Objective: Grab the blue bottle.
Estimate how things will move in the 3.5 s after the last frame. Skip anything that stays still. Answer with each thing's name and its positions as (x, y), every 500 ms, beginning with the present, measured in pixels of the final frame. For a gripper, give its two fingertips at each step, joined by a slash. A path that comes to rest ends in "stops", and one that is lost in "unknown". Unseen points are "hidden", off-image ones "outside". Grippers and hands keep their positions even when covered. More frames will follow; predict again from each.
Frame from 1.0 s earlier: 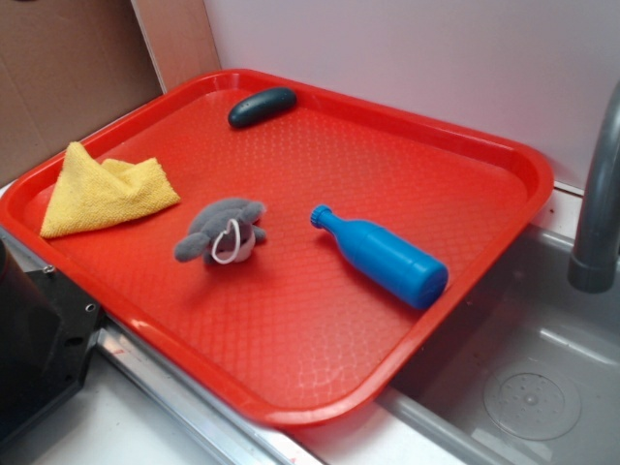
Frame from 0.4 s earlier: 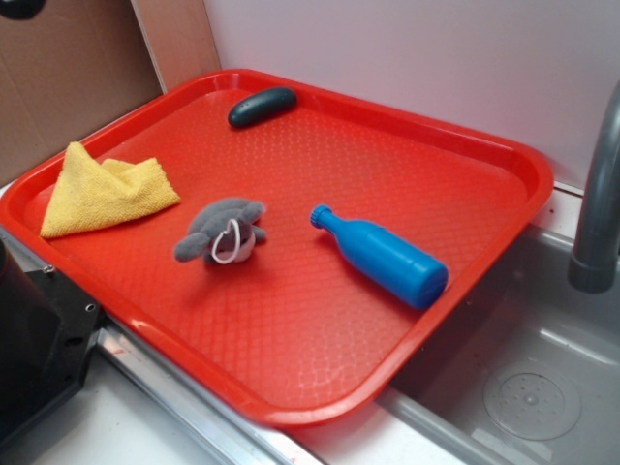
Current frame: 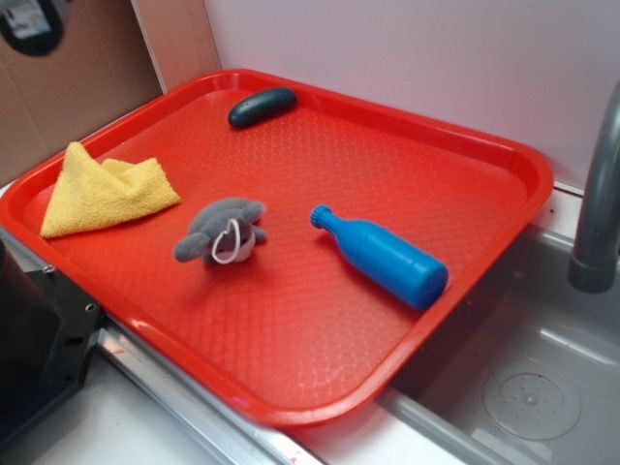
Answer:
blue plastic bottle: (385, 259) (385, 259) (385, 259) (385, 259) (385, 258) (348, 207) (282, 127) (229, 63)
robot's right gripper: (82, 13)/(75, 44) (234, 52)/(204, 104) (338, 139)/(291, 188) (389, 205)/(337, 250) (407, 245)/(357, 292) (403, 249)/(366, 287) (325, 161)/(314, 198) (204, 54)/(227, 78)

